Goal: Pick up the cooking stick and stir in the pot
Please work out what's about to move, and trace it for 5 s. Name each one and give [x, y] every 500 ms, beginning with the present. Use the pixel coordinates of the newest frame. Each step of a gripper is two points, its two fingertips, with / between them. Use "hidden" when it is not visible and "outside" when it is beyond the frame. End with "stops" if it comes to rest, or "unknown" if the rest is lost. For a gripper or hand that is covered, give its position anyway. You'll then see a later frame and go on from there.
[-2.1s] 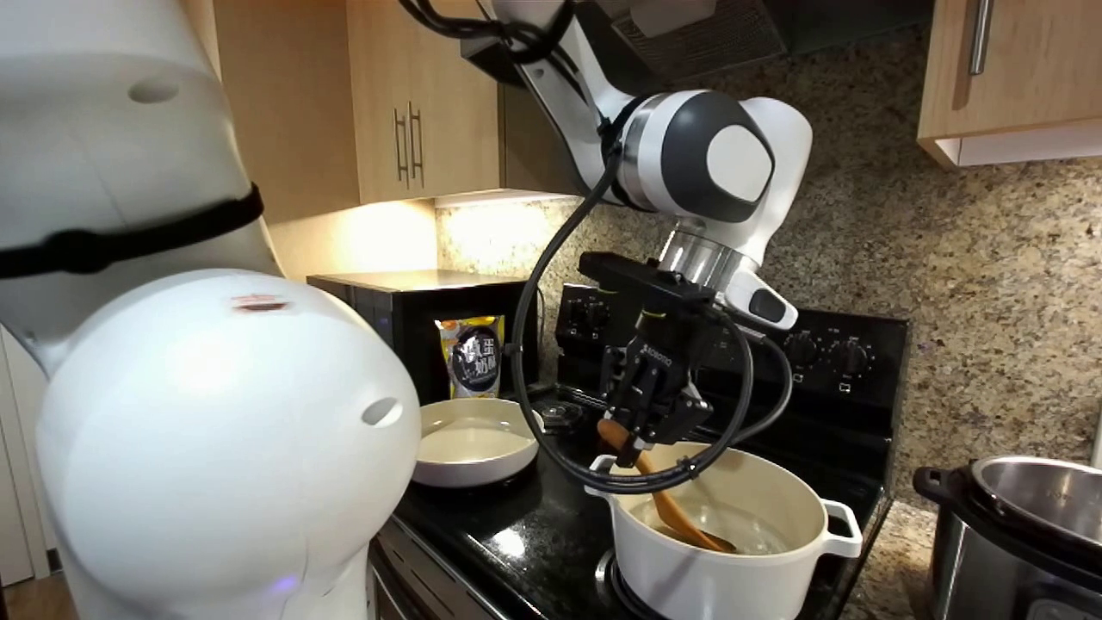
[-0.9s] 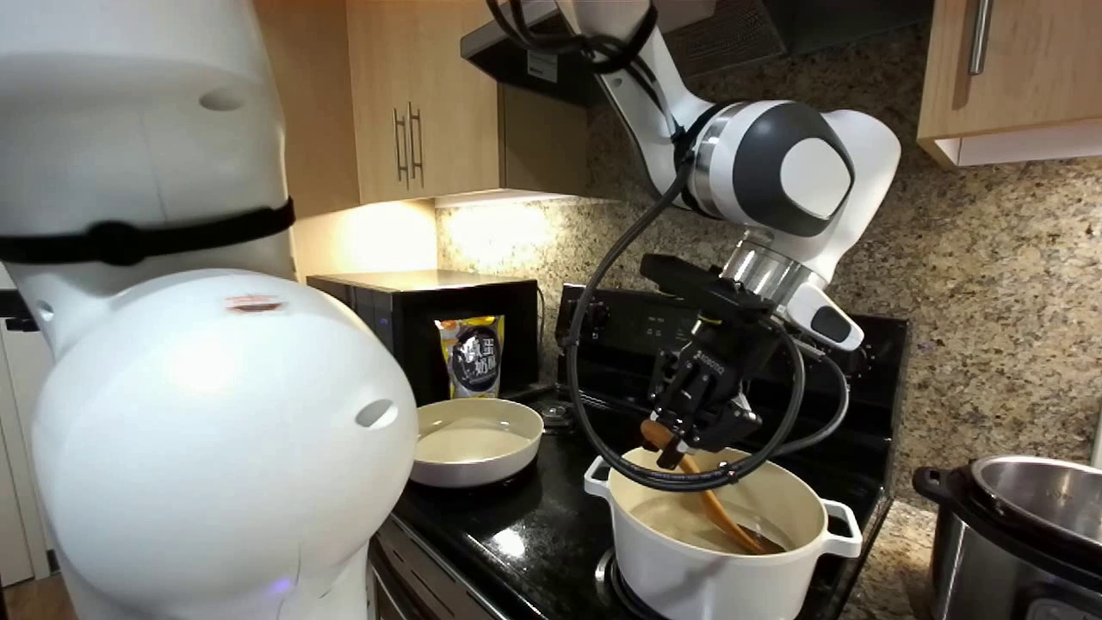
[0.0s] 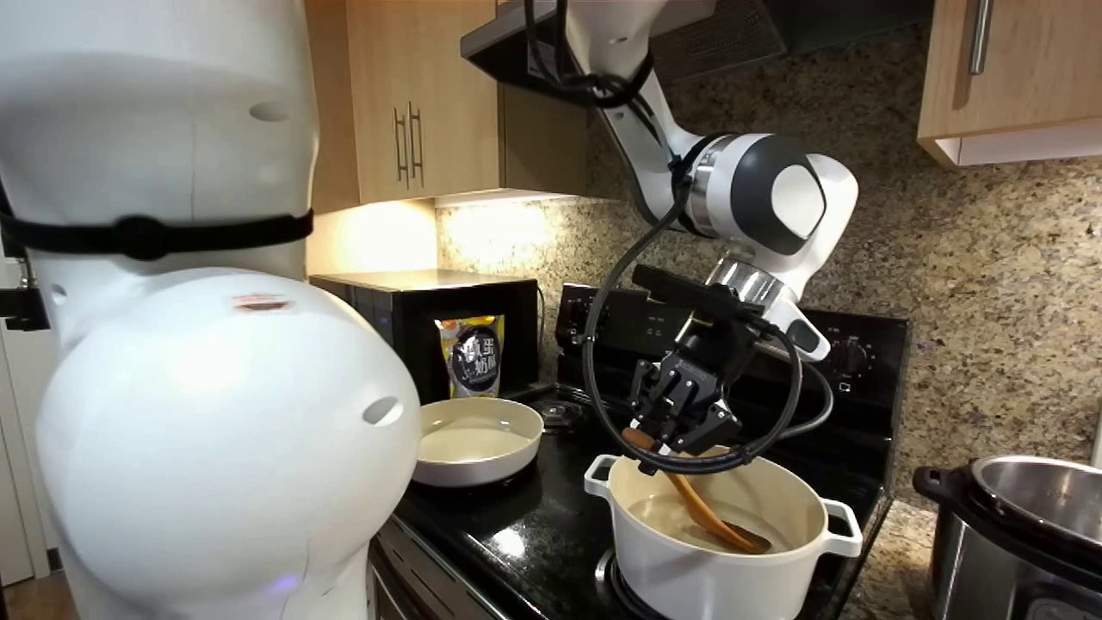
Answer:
wooden cooking spatula: [694, 499] [674, 498] [654, 498] [645, 493] [665, 496] [676, 494] [676, 493] [651, 498] [647, 504] [671, 504] [699, 509]
gripper: [645, 474]/[631, 460] [630, 469]/[614, 457] [610, 465]/[594, 454] [603, 459]/[587, 448] [622, 458]/[606, 447] [644, 464]/[628, 454] [633, 472]/[616, 462] [599, 484]/[582, 475] [586, 486]/[569, 477] [619, 484]/[602, 473] [648, 490]/[631, 479]

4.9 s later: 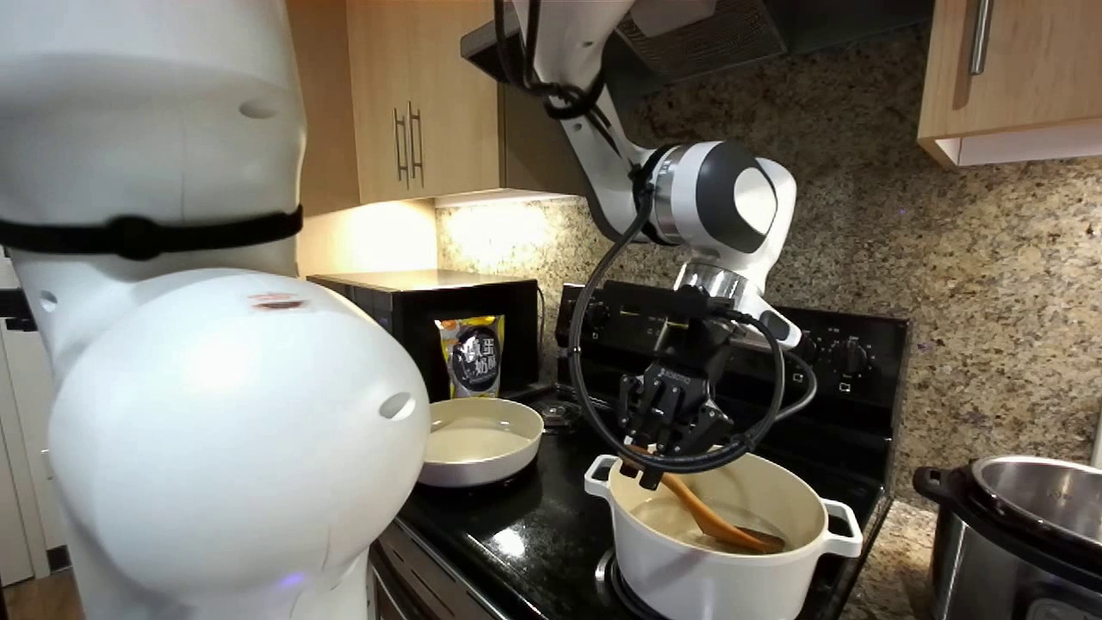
wooden cooking spatula: [699, 510] [696, 505] [681, 502] [660, 511] [662, 509] [678, 508] [680, 507] [678, 507] [673, 513] stops
gripper: [647, 489]/[631, 478] [646, 487]/[629, 477] [630, 484]/[612, 475] [604, 496]/[588, 485] [604, 491]/[587, 480] [624, 488]/[607, 477] [641, 496]/[623, 485] [631, 512]/[612, 501] [629, 524]/[597, 504] [650, 525]/[587, 488] [649, 542]/[584, 500]

